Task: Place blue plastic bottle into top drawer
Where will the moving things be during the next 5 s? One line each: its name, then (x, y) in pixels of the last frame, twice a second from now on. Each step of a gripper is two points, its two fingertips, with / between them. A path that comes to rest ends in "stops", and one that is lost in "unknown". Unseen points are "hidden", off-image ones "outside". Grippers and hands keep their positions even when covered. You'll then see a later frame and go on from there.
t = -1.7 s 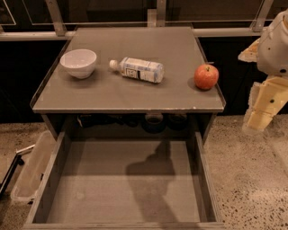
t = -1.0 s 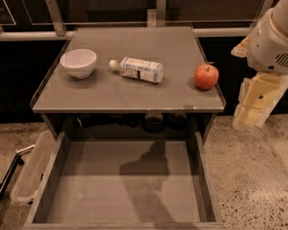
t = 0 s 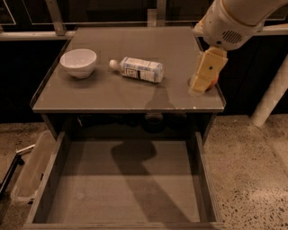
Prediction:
robot gripper: (195, 93)/(194, 31) (178, 77)/(181, 20) (168, 73)/(173, 17) (161, 73)/(167, 20) (154, 74)/(162, 26) (150, 78)/(158, 35) (147, 82)/(154, 43) (144, 86)/(151, 50) (143, 84)/(148, 56) (143, 79)/(147, 60) (143, 77)/(146, 61)

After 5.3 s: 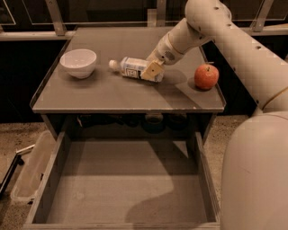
plastic bottle with blue and white label: (137, 70) (136, 73) (137, 77) (141, 79) (149, 81) (156, 83) (160, 86) (157, 116) (155, 144) (154, 146) (153, 153)
robot gripper: (144, 77)/(146, 61) (143, 81)/(146, 64) (145, 85)/(148, 67) (150, 88)/(152, 69) (160, 91)/(162, 70) (169, 95)/(170, 71) (174, 100)/(175, 73) (170, 129)/(171, 103) (166, 157)/(167, 133) (166, 160)/(166, 136) (163, 167)/(165, 143)

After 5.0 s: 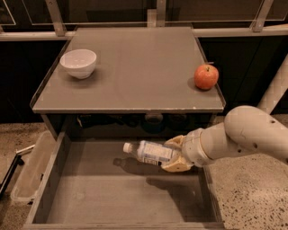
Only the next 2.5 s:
plastic bottle with blue and white label: (153, 153) (151, 160) (149, 164) (147, 166) (146, 168) (148, 170)
robot gripper: (163, 167)/(165, 143) (160, 174)/(163, 152) (157, 177)/(161, 156) (155, 179)/(159, 158) (154, 181)/(158, 159) (156, 193)/(162, 154)

